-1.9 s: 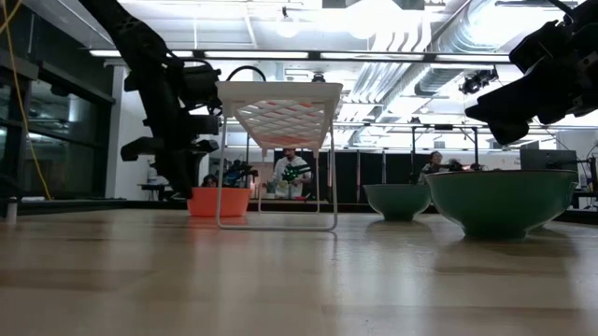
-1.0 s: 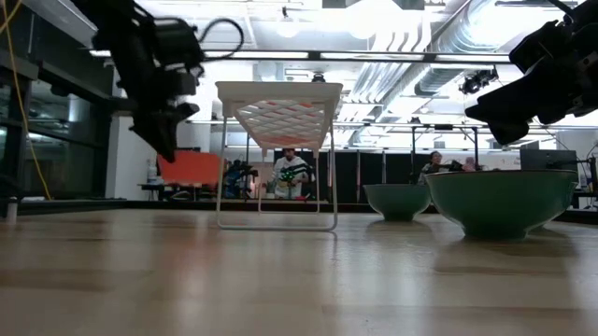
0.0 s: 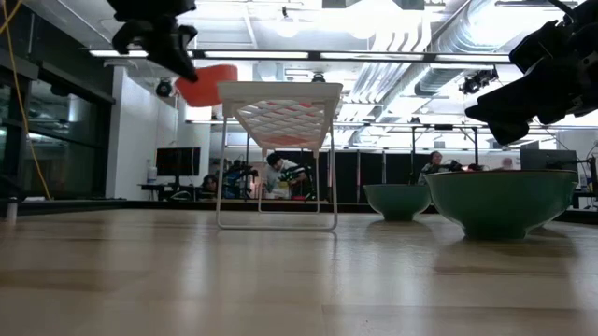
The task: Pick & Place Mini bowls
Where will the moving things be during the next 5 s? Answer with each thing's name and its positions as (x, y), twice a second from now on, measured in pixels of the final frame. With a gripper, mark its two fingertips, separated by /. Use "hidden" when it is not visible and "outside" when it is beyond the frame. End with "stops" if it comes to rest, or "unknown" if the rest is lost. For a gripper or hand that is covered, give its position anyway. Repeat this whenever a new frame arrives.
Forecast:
small red bowl: (206, 86) (223, 76) (235, 66) (245, 62) (257, 68) (264, 74) (272, 77) (288, 77) (291, 88) (291, 93) (291, 99)
robot's left gripper: (197, 78)/(197, 78) (214, 65)/(214, 65) (229, 61)/(229, 61) (237, 62)/(237, 62) (242, 64)/(242, 64) (246, 76)/(246, 76) (251, 77)/(251, 77) (267, 79)/(267, 79) (267, 89)/(267, 89) (262, 92)/(262, 92) (265, 102)/(265, 102)

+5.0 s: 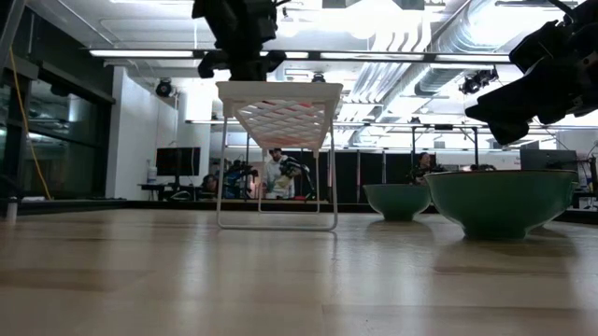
robot's left gripper: (265, 102)/(265, 102) (268, 102)/(261, 104) (278, 84)/(270, 87) (284, 94)/(283, 94) (284, 87)/(284, 87) (286, 92)/(286, 92) (283, 98)/(283, 98) (281, 93)/(281, 93) (251, 77)/(251, 77) (183, 91)/(183, 91) (158, 92)/(158, 92)

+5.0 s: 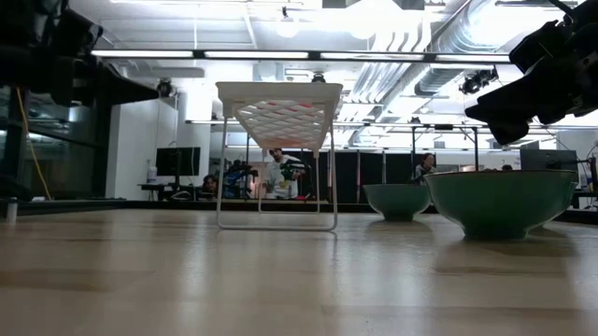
robot's left gripper: (158, 92)/(158, 92) (156, 85)/(156, 85) (149, 82)/(149, 82) (153, 89)/(153, 89) (161, 104)/(161, 104) stops
robot's right gripper: (477, 104)/(467, 113) (477, 104)/(467, 113) (477, 104)/(467, 113) (477, 103)/(467, 113) (477, 104)/(467, 113) (477, 103)/(467, 113) (477, 104)/(467, 113) (462, 80)/(456, 89) (467, 72)/(458, 80) (464, 79)/(455, 86) (461, 85)/(451, 91)

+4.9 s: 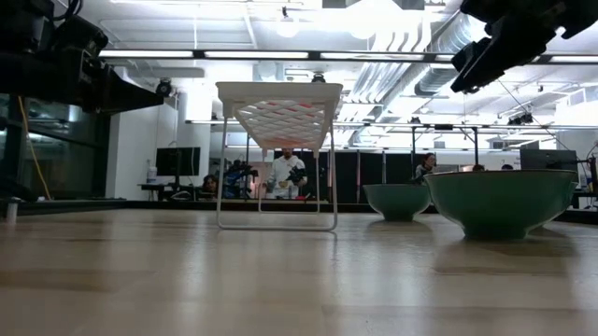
robot's right gripper: (462, 82)/(452, 89) (475, 115)/(465, 120) (544, 123)/(523, 131) (591, 128)/(555, 138) outside/(553, 158) outside/(539, 183) (586, 187)/(537, 188) (578, 187)/(546, 188) (572, 187)/(553, 188) (561, 187)/(555, 187) (552, 186)/(551, 186)

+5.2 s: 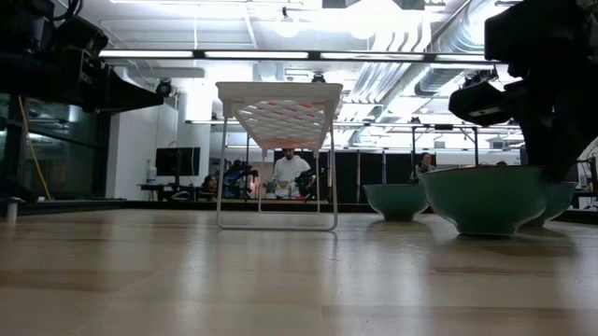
green bowl: (487, 200) (485, 186) (480, 187) (464, 161) (445, 128) (420, 92) (382, 64) (347, 52) (325, 49) (311, 54) (297, 58)
robot's right gripper: (546, 187)/(545, 187) (532, 159)/(531, 159) (526, 162)/(525, 162) (508, 151)/(507, 151) (482, 104)/(482, 104) (454, 73)/(454, 73) (415, 47)/(415, 47) (384, 36)/(384, 36) (362, 39)/(362, 39) (342, 32)/(342, 32) (329, 44)/(329, 44)

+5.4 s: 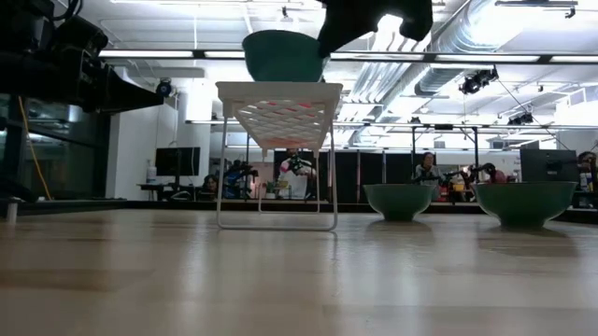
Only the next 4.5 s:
green bowl: (286, 62) (286, 67) (286, 73) (286, 78) stops
robot's right gripper: (319, 53)/(319, 53) (318, 66)/(318, 66) (320, 68)/(319, 67) (321, 68)/(310, 63) (324, 59)/(309, 51) (359, 39)/(350, 34) (425, 57)/(420, 63) (493, 109)/(483, 113) (511, 161)/(501, 162) (520, 169)/(508, 170)

